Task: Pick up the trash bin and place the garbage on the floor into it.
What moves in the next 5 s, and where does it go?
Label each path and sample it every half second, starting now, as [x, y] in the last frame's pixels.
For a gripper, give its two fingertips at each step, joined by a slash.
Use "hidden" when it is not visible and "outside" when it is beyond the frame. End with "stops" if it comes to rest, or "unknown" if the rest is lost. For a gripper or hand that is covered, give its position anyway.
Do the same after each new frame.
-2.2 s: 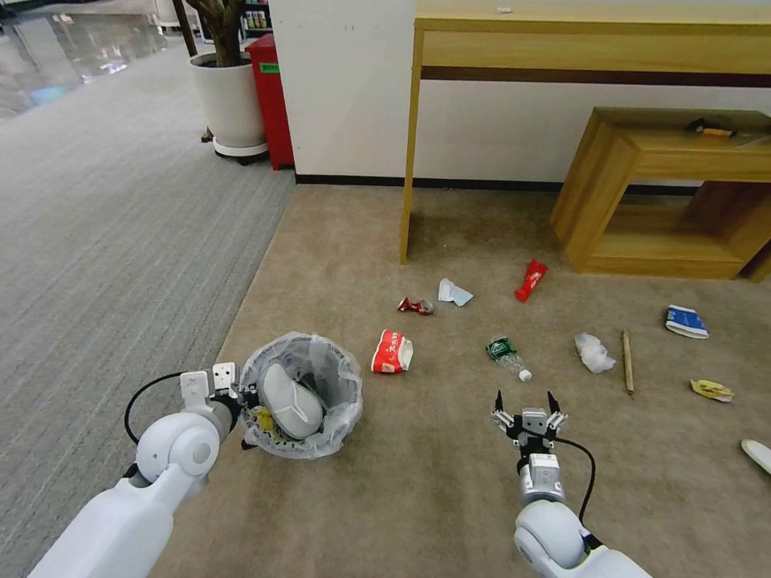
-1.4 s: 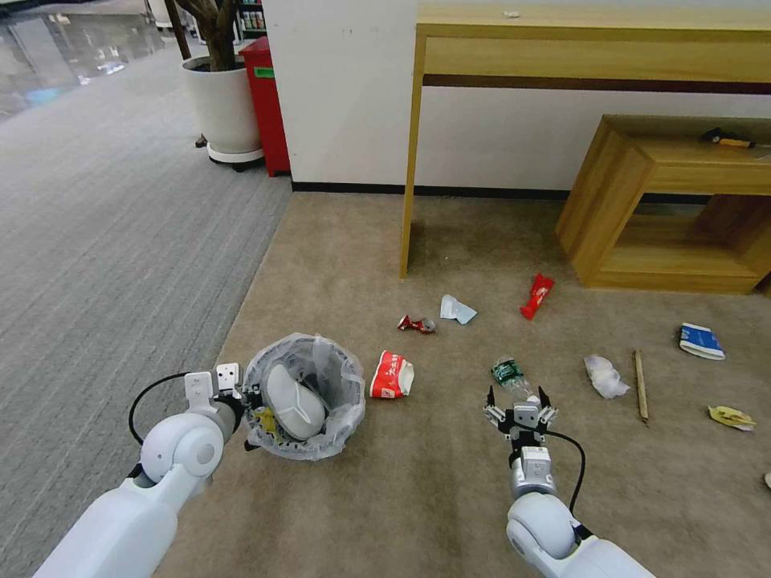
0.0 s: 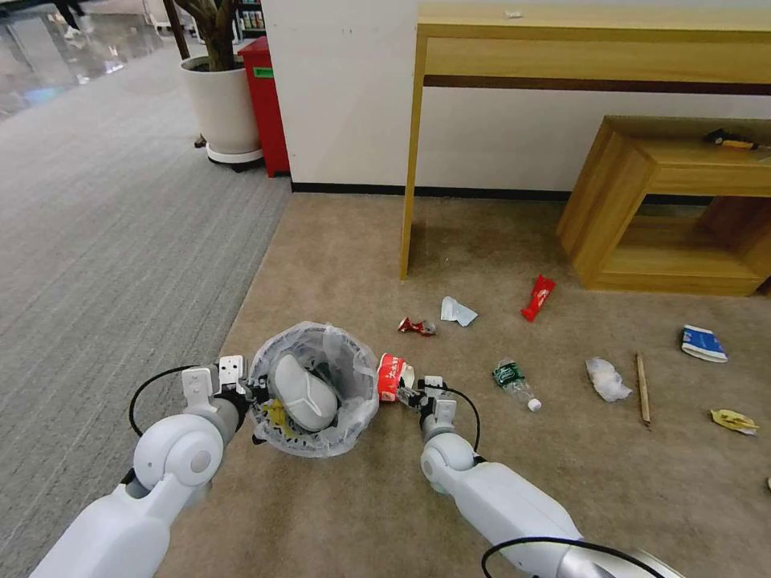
trash bin with plastic liner: [313, 390] [315, 394] [317, 399] [319, 398] [319, 398] [312, 398] [301, 395] [298, 396] [299, 396] [305, 393] [310, 388]
red paper cup: [394, 379] [395, 377] [395, 376] [399, 378] [404, 380] [415, 371] [436, 348] [431, 320] [411, 298] [353, 315] [327, 350]
robot's left gripper: [266, 378]/[266, 378] [265, 381]/[265, 381] [268, 383]/[268, 383] [268, 384]/[268, 384] [271, 382]/[271, 382] [264, 386]/[265, 386] [256, 384]/[256, 384] [250, 382]/[250, 382] [254, 382]/[254, 382] [258, 383]/[259, 383] [265, 377]/[265, 377]
robot's right gripper: [439, 380]/[402, 378] [430, 382]/[394, 382] [422, 384]/[386, 384] [420, 382]/[394, 382] [416, 384]/[409, 384] [425, 386]/[425, 386] [442, 359]/[442, 359] [456, 322]/[456, 322] [422, 308]/[422, 308] [369, 324]/[369, 324] [343, 362]/[343, 363]

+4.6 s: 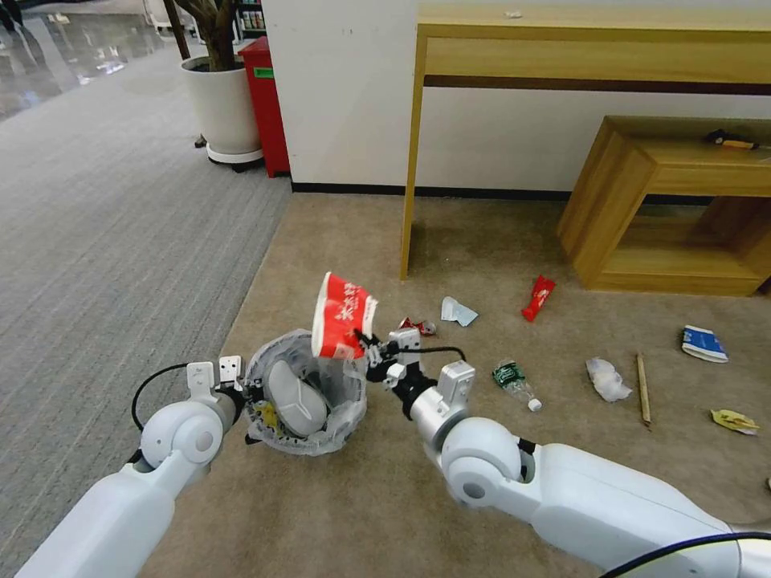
trash bin with plastic liner: [306, 393] [311, 387] [312, 384] [312, 388] [308, 395] [310, 396] [312, 397] [314, 397] [324, 396] [333, 393] [331, 394]
red paper cup: [342, 319] [323, 358] [302, 378] [318, 408] [320, 409] [322, 411] [324, 412] [326, 413] [336, 413] [346, 412] [345, 413]
robot's left gripper: [260, 382]/[260, 382] [268, 376]/[268, 376] [267, 374]/[267, 374] [267, 380]/[268, 380] [263, 386]/[263, 386] [265, 382]/[265, 382] [266, 383]/[266, 382] [269, 386]/[269, 386] [277, 385]/[277, 385] [285, 379]/[285, 379] [284, 380]/[284, 380]
robot's right gripper: [362, 328]/[362, 328] [334, 372]/[334, 372] [321, 384]/[315, 387] [342, 371]/[311, 382] [412, 295]/[367, 297] [539, 329]/[493, 324] [571, 384]/[526, 379] [575, 415]/[532, 410] [571, 404]/[529, 401] [545, 400]/[506, 399] [550, 403]/[511, 402]

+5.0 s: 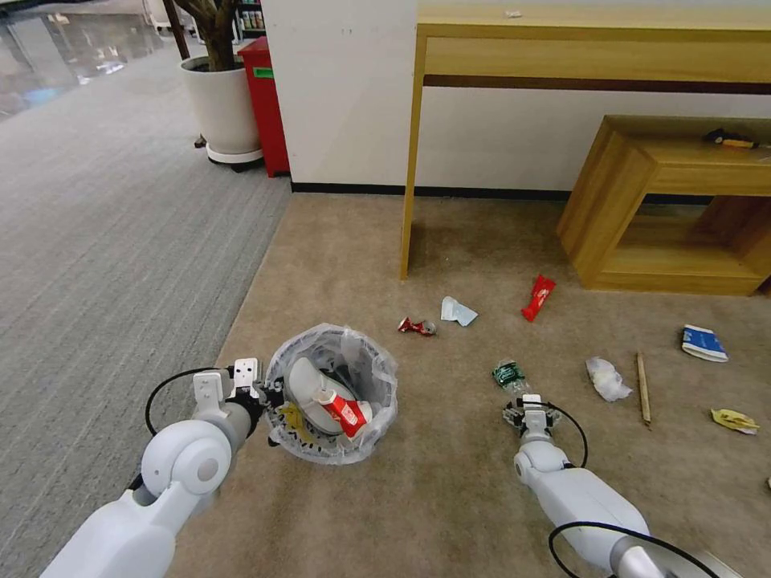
trash bin with plastic liner: [331, 394] [331, 399] [330, 401] [327, 401] [332, 401] [339, 401] [343, 402] [340, 405] [337, 408] [331, 407] [324, 403]
clear plastic bottle with green label: [514, 383] [514, 382] [505, 387] [490, 396] [485, 395] [482, 391] [480, 389] [479, 388] [478, 388] [477, 369] [478, 339]
robot's left gripper: [284, 380]/[284, 380] [283, 385]/[283, 385] [282, 386]/[282, 386] [281, 388]/[281, 388] [287, 385]/[287, 385] [291, 387]/[291, 387] [294, 387]/[294, 387] [290, 392]/[290, 392] [288, 394]/[288, 394] [286, 396]/[286, 396] [278, 393]/[279, 393]
robot's right gripper: [550, 403]/[511, 402] [542, 403]/[523, 403] [536, 405]/[524, 405] [528, 405]/[527, 405] [549, 398]/[529, 402] [544, 390]/[509, 404] [524, 388]/[492, 405] [511, 390]/[480, 407] [503, 394]/[481, 405] [502, 398]/[492, 403] [516, 383]/[509, 386]

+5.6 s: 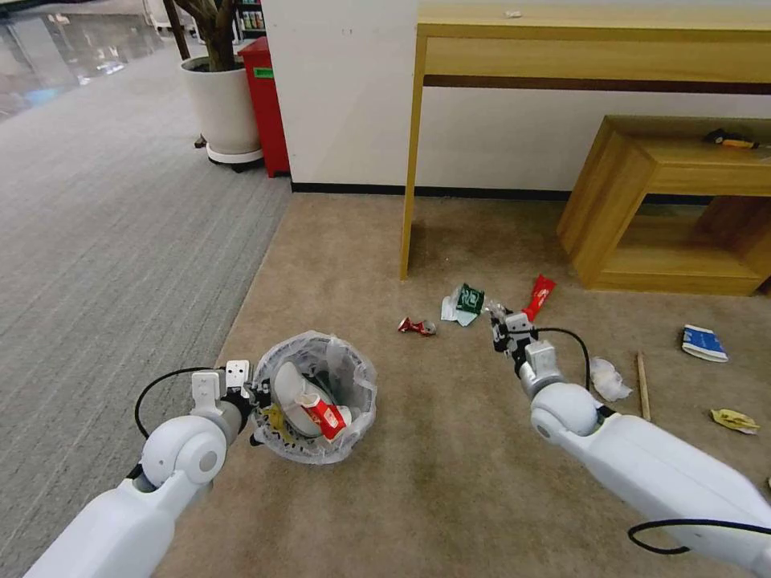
trash bin with plastic liner: [314, 397] [319, 397] [324, 388] [327, 378] [329, 379] [323, 383] [318, 390] [310, 387] [297, 380] stops
red paper cup: [324, 415] [328, 417] [334, 406] [338, 397] [338, 399] [331, 404] [325, 409] [317, 407] [305, 399] stops
clear plastic bottle with green label: [478, 302] [429, 285] [375, 301] [344, 328] [339, 353] [340, 377] [341, 387] [334, 384] [322, 377] stops
robot's left gripper: [269, 383]/[269, 383] [275, 382]/[275, 382] [280, 371]/[280, 371] [281, 359]/[281, 359] [282, 360]/[282, 360] [278, 367]/[279, 367] [272, 373]/[273, 373] [266, 374]/[266, 374] [251, 367]/[251, 367] stops
robot's right gripper: [503, 316]/[493, 319] [462, 288]/[452, 291] [393, 300]/[383, 305] [371, 333]/[362, 338] [366, 357]/[356, 362] [376, 358]/[346, 373] [391, 318]/[344, 333] [455, 262]/[407, 265] [579, 294]/[528, 287] [628, 384]/[572, 373] [624, 419]/[569, 407]

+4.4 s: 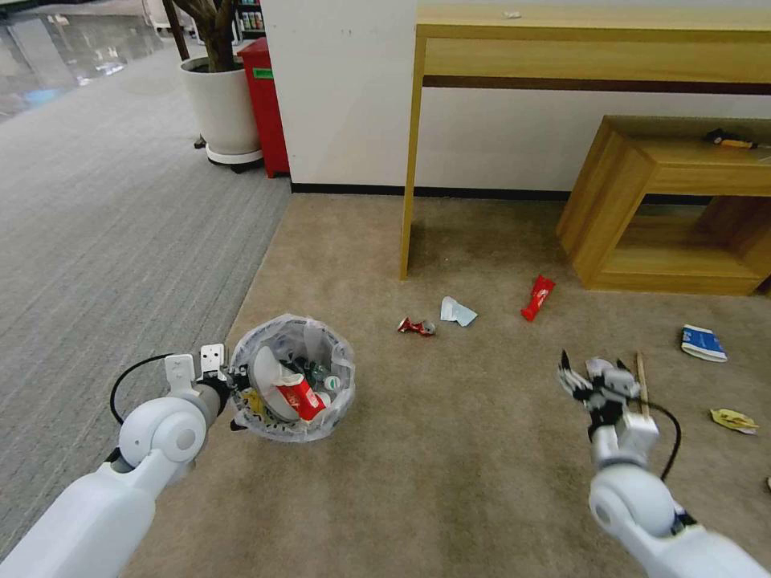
trash bin with plastic liner: [293, 378] [290, 379] [293, 378] [293, 380] [293, 381] [296, 385] [303, 391] [310, 393] [318, 394] [325, 392] [327, 394]
red paper cup: [301, 397] [300, 399] [302, 396] [302, 398] [302, 399] [306, 403] [312, 409] [319, 413] [328, 412] [335, 411] [338, 412]
clear plastic bottle with green label: [318, 374] [316, 376] [318, 373] [318, 375] [318, 376] [322, 380] [329, 386] [336, 388] [345, 388] [351, 386] [353, 387]
crumpled white tissue: [607, 379] [607, 379] [605, 379] [573, 379] [548, 379] [505, 379] [500, 379] stops
robot's left gripper: [247, 368]/[247, 368] [246, 368]/[246, 368] [247, 368]/[247, 368] [247, 370]/[247, 370] [247, 373]/[247, 373] [250, 376]/[251, 376] [255, 381]/[255, 381] [264, 383]/[264, 383] [274, 383]/[274, 383] stops
robot's right gripper: [621, 366]/[566, 357] [629, 418]/[573, 406] [612, 418]/[558, 406] [607, 416]/[554, 406] [603, 417]/[550, 407] [608, 418]/[555, 408] [606, 412]/[555, 404] [568, 393]/[524, 389] [535, 384]/[494, 383] [517, 379]/[479, 380] [520, 387]/[483, 387]

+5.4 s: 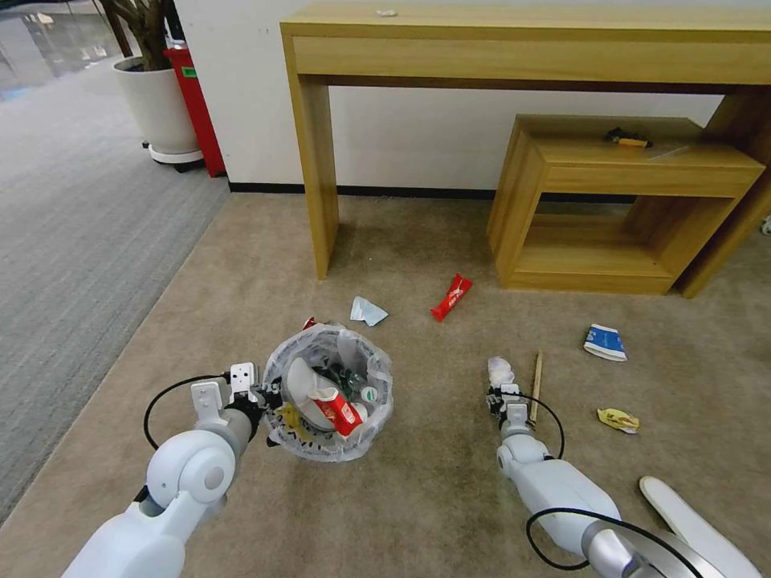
trash bin with plastic liner: [328, 393] [324, 397] [316, 400] [312, 399] [310, 383] [304, 375] [300, 370] [299, 366] [299, 364] [301, 372] [299, 379]
red paper cup: [339, 411] [333, 415] [326, 417] [322, 416] [320, 402] [312, 395] [308, 389] [307, 385] [306, 383] [308, 393] [306, 399]
clear plastic bottle with green label: [354, 387] [349, 390] [341, 393] [337, 392] [335, 380] [329, 375] [326, 370] [325, 366] [324, 364] [328, 373] [324, 379]
crumpled white tissue: [501, 377] [504, 373] [512, 358] [505, 324] [486, 285] [428, 275] [352, 293] [320, 317] [320, 341] [313, 366] [299, 365]
robot's left gripper: [280, 381]/[281, 381] [279, 383]/[279, 383] [271, 393]/[271, 393] [266, 393]/[266, 393] [265, 373]/[265, 373] [256, 361]/[256, 361] [254, 357]/[255, 357] [252, 351]/[252, 351] [251, 350]/[252, 350] [255, 359]/[255, 359] [251, 366]/[252, 366]
robot's right gripper: [515, 387]/[493, 387] [507, 391]/[504, 391] [517, 373]/[517, 373] [506, 337]/[506, 337] [487, 297]/[487, 297] [442, 291]/[442, 291] [337, 310]/[337, 310] [326, 344]/[326, 344] [328, 363]/[326, 364] [343, 356]/[315, 369] [367, 302]/[318, 314]

